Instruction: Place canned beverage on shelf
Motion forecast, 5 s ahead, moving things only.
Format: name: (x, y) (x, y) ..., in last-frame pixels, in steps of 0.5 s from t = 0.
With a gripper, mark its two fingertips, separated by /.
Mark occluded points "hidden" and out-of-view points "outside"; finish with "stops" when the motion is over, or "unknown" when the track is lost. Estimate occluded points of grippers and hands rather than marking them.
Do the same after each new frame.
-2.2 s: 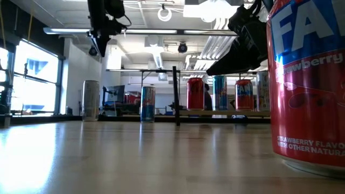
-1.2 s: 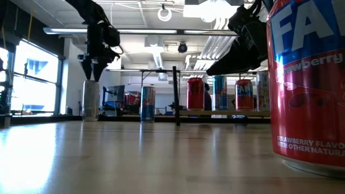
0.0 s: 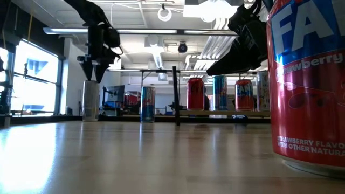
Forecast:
white Celsius can: (91, 101) (91, 101) (90, 101) (99, 92) (105, 86) (102, 84) (99, 83) (102, 83) (101, 85) (96, 86) (98, 86)
robot's left gripper: (90, 80)/(98, 82) (89, 83)/(98, 85) (86, 85)/(95, 87) (88, 84)/(95, 85) (108, 58)/(108, 53) (118, 36)/(99, 28) (112, 58)/(83, 60) (120, 53)/(92, 54) (112, 58)/(82, 54) (119, 58)/(88, 54) (113, 54)/(82, 52)

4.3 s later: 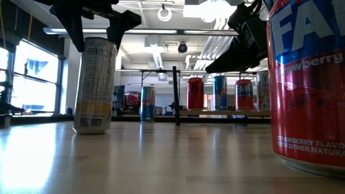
white Celsius can: (95, 86) (97, 86) (99, 87) (99, 87) (99, 87) (99, 87) (105, 88) (110, 90) (113, 90) stops
robot's left gripper: (114, 58)/(83, 53) (116, 55)/(84, 52) (99, 43)/(82, 40) (60, 60)/(59, 59) (93, 79)/(93, 79) (106, 79)/(106, 79) (107, 74)/(107, 74) (103, 77)/(103, 77) (97, 81)/(97, 81) (109, 80)/(109, 80) (112, 76)/(112, 76)
robot's right gripper: (206, 70)/(206, 70) (206, 70)/(206, 70) (206, 71)/(206, 71) (205, 70)/(205, 70) (181, 58)/(181, 58) (95, 60)/(95, 60) (86, 79)/(86, 79) (118, 87)/(118, 87) (143, 89)/(143, 89) (110, 79)/(110, 79) (105, 76)/(105, 76)

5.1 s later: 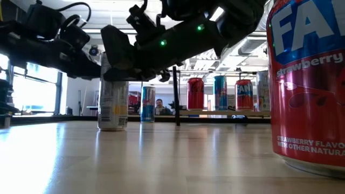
white Celsius can: (114, 91) (121, 92) (125, 93) (126, 93) (126, 93) (126, 93) (126, 93) (128, 93) (132, 93) stops
robot's left gripper: (113, 74)/(113, 74) (112, 84)/(112, 84) (107, 84)/(107, 84) (116, 84)/(116, 84) (125, 70)/(125, 70) (130, 82)/(130, 82) (133, 90)/(133, 90) (132, 94)/(132, 94) (121, 97)/(121, 97) (120, 97)/(120, 97) (120, 92)/(120, 92)
robot's right gripper: (106, 77)/(106, 77) (117, 87)/(117, 87) (157, 82)/(157, 82) (149, 84)/(149, 84) (130, 68)/(130, 68) (113, 76)/(113, 76) (113, 85)/(113, 85) (130, 86)/(130, 86) (150, 88)/(150, 88) (168, 75)/(168, 75) (154, 53)/(158, 56)

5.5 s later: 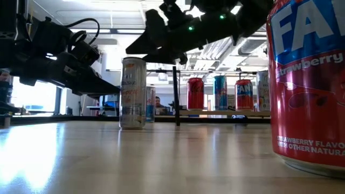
white Celsius can: (133, 93) (132, 94) (132, 94) (132, 94) (132, 94) (134, 93) (157, 44) (236, 54) (277, 58) (273, 67) (270, 76)
robot's right gripper: (128, 52)/(142, 60) (126, 56)/(142, 62) (126, 56)/(142, 63) (118, 62)/(134, 68) (119, 60)/(131, 65) (120, 55)/(131, 60) (141, 5)/(150, 14) (221, 22)/(224, 28) (264, 26)/(267, 29) (264, 37)/(269, 39) (257, 51)/(263, 52)

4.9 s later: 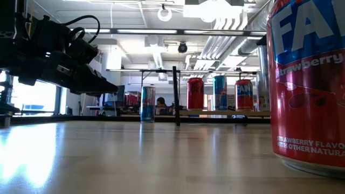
white Celsius can: (271, 74) (269, 84) (269, 87) (270, 88) (271, 88) (271, 88) (272, 88) (273, 88) (274, 88) hidden hidden
robot's right gripper: (257, 44)/(262, 46) (254, 65)/(261, 65) (252, 68)/(260, 69) (252, 68)/(261, 69) (251, 61)/(260, 62) (251, 53)/(252, 53) (255, 65)/(255, 65) (263, 76)/(263, 76) (268, 76)/(268, 76) (267, 76)/(267, 76) (254, 71)/(254, 71)

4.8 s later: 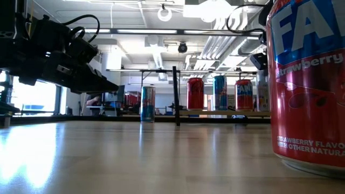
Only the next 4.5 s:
red strawberry Fanta can: (318, 81) (318, 81) (318, 81) (318, 81) (318, 81) (318, 81) (318, 81) (316, 81) (310, 80) (280, 64)
robot's right gripper: (264, 75)/(264, 75) (234, 55)/(234, 55) (253, 25)/(253, 25) outside outside outside/(312, 4) outside/(313, 10) outside/(318, 26) (296, 23)/(300, 46) (277, 1)/(278, 21)

